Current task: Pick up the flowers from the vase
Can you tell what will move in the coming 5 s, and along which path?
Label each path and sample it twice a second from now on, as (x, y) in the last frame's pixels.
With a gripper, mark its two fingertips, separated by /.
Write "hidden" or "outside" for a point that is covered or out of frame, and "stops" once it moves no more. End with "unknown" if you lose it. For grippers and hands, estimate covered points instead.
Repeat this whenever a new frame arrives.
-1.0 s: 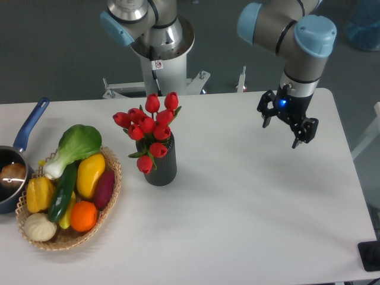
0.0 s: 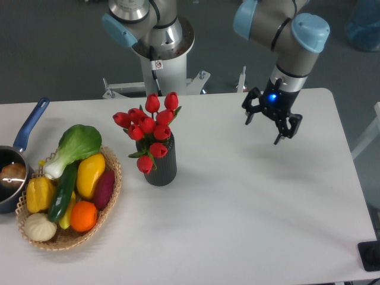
red tulip bouquet: (150, 131) (150, 131) (150, 131) (149, 131) (147, 132) (145, 132) (148, 131) (154, 127) (153, 119) (150, 107) (160, 95)
gripper: (279, 139)/(252, 122) (249, 145)/(222, 127) (218, 138)/(191, 118) (186, 141)/(161, 119) (170, 143)/(147, 119) (156, 139)/(148, 130) (158, 137)/(155, 133) (165, 134)/(161, 131) (165, 125)/(160, 121) (157, 113)/(153, 109) (164, 106)/(159, 102)

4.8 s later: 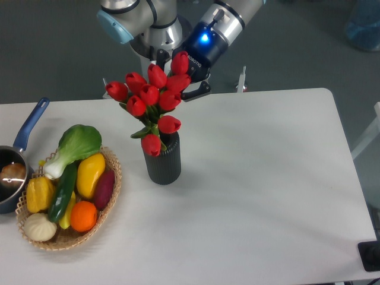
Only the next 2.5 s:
red tulip bouquet: (151, 102) (170, 86) (194, 73) (225, 74) (251, 99) (264, 135)
gripper: (160, 110)/(155, 106) (176, 98)/(171, 94) (194, 86)/(188, 82) (228, 80)/(222, 77) (253, 107)/(248, 105) (274, 133)/(271, 132)

